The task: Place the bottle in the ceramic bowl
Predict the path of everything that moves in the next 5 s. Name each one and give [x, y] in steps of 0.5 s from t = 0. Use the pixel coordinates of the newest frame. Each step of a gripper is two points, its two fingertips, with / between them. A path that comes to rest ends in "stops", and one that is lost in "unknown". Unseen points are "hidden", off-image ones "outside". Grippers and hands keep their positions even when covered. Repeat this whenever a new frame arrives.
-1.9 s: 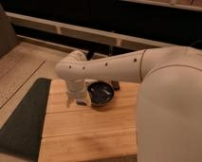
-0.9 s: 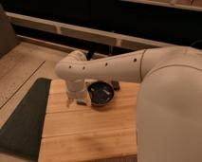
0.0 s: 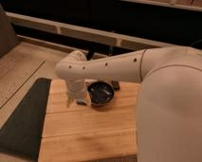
robot's right gripper: [70, 108]/[89, 106] [69, 108]/[89, 106] [73, 86]/[90, 90] [73, 85]/[90, 90] [76, 86]/[93, 89] [72, 77]/[88, 79] [65, 73]/[81, 76] [70, 70]/[84, 74] [73, 70]/[87, 75] [76, 70]/[87, 78] [76, 70]/[87, 78]

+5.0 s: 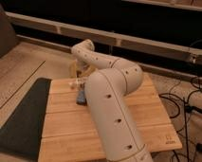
clear plastic bottle with white cap: [83, 83] [83, 83] [83, 83] [83, 83] [83, 83] [82, 81] [82, 80] [79, 78] [74, 75] [69, 76] [76, 81]
robot's right gripper: [76, 70]/[87, 78] [76, 70]/[87, 78] [75, 71]/[86, 79] [70, 75]/[82, 82] [70, 78]/[81, 85] [71, 81]/[81, 88] [75, 85]/[77, 87] [74, 83]/[75, 83] [69, 81]/[70, 81] [62, 81]/[64, 81] [70, 84]/[71, 85]

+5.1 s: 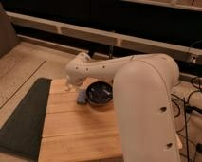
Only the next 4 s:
clear plastic bottle with white cap: [77, 82] [77, 82] [77, 82] [88, 76] [96, 79] [97, 82] [98, 84] stops
robot's right gripper: [72, 86]/[73, 87] [72, 89]/[73, 89] [72, 89]/[73, 89] [80, 85]/[81, 85] [90, 82]/[91, 83] [92, 92]/[93, 92] [92, 92]/[93, 92] [92, 92]/[94, 93] [86, 89]/[100, 95]

